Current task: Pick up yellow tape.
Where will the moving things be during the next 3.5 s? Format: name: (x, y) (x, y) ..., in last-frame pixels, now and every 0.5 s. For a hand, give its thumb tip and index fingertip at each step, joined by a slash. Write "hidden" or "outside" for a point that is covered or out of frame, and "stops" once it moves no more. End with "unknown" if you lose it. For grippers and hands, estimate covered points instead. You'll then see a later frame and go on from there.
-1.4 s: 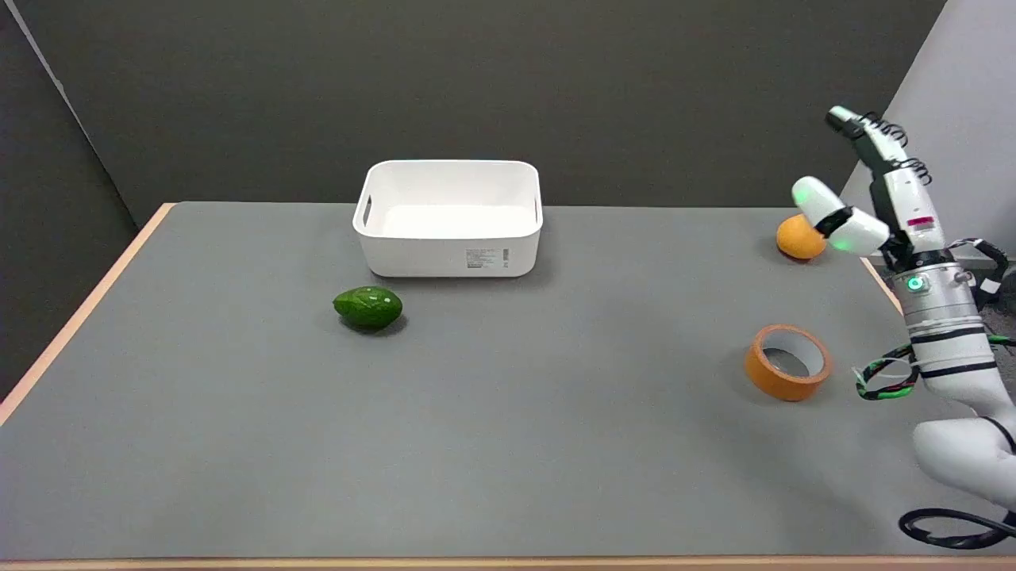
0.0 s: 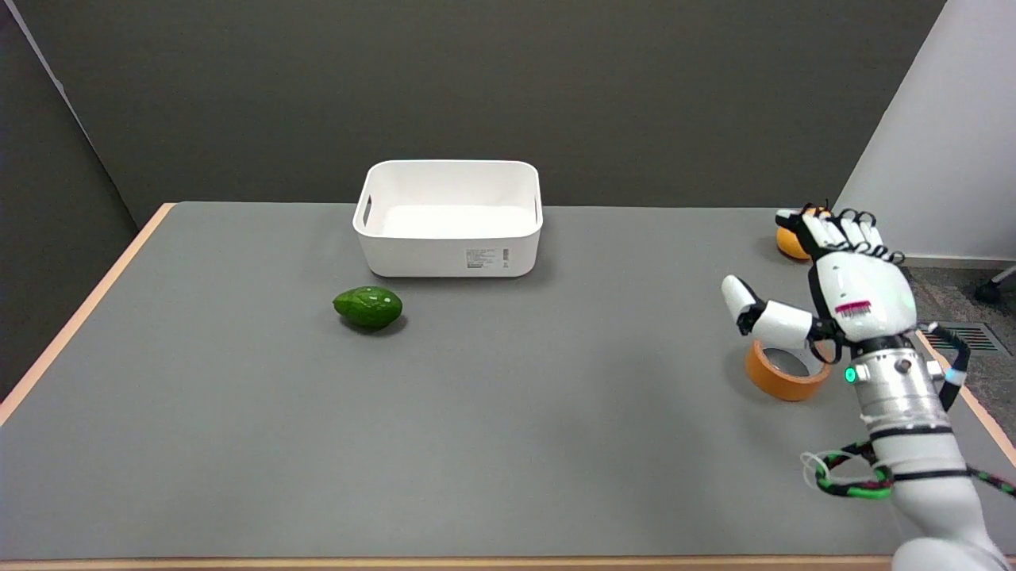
yellow tape roll: (789, 362) (789, 362) (789, 362) (789, 362) (788, 361) (785, 359) (765, 355) (735, 308)
white robot hand: (729, 282)/(779, 216) (751, 324)/(835, 249) (762, 332)/(845, 271) (760, 340)/(842, 290) (746, 351)/(822, 304) (735, 361)/(802, 308) (712, 371)/(778, 314) (684, 333)/(748, 264)

